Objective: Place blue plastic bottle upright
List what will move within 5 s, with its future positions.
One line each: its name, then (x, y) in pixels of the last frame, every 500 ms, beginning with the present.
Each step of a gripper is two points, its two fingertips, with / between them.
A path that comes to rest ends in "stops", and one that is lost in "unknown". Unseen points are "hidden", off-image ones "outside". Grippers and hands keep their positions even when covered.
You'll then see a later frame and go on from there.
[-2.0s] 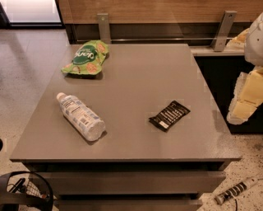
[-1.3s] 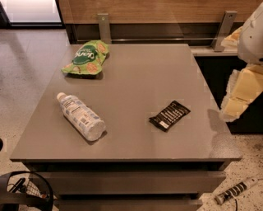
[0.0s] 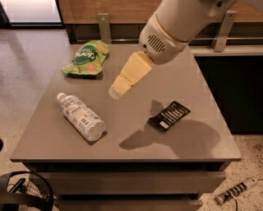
clear plastic bottle with blue label: (82, 117) (82, 117) (82, 117) (82, 117) (82, 117) (82, 117) (82, 117) (82, 117) (86, 113) (83, 115) (82, 114)
robot gripper with yellow fingers: (114, 95)/(158, 53) (80, 93)/(130, 56) (77, 94)/(129, 57) (65, 101)/(120, 66) (52, 108)/(111, 75) (53, 114)/(113, 83) (52, 123)/(112, 94) (59, 129)/(106, 104) (75, 126)/(103, 107) (72, 126)/(97, 108) (71, 125)/(95, 107)

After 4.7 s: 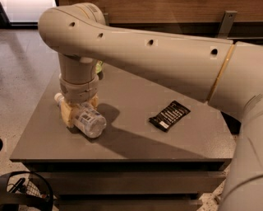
clear plastic bottle with blue label: (82, 116) (82, 113) (78, 101) (69, 89) (60, 77) (50, 82) (44, 84) (41, 87) (42, 91) (43, 94) (47, 94)
robot gripper with yellow fingers: (71, 127)/(95, 108) (71, 125)/(95, 106) (68, 114)/(93, 94) (60, 103)/(80, 85) (51, 92)/(68, 75) (41, 98)/(59, 79) (35, 101)/(53, 80) (32, 103)/(50, 81) (30, 106)/(49, 84) (31, 107)/(50, 87) (34, 105)/(53, 87)

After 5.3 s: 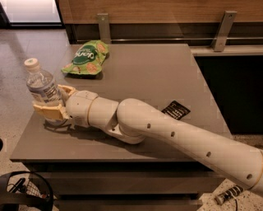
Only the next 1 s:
robot gripper with yellow fingers: (34, 105)/(53, 87) (32, 107)/(54, 86) (25, 115)/(55, 82)

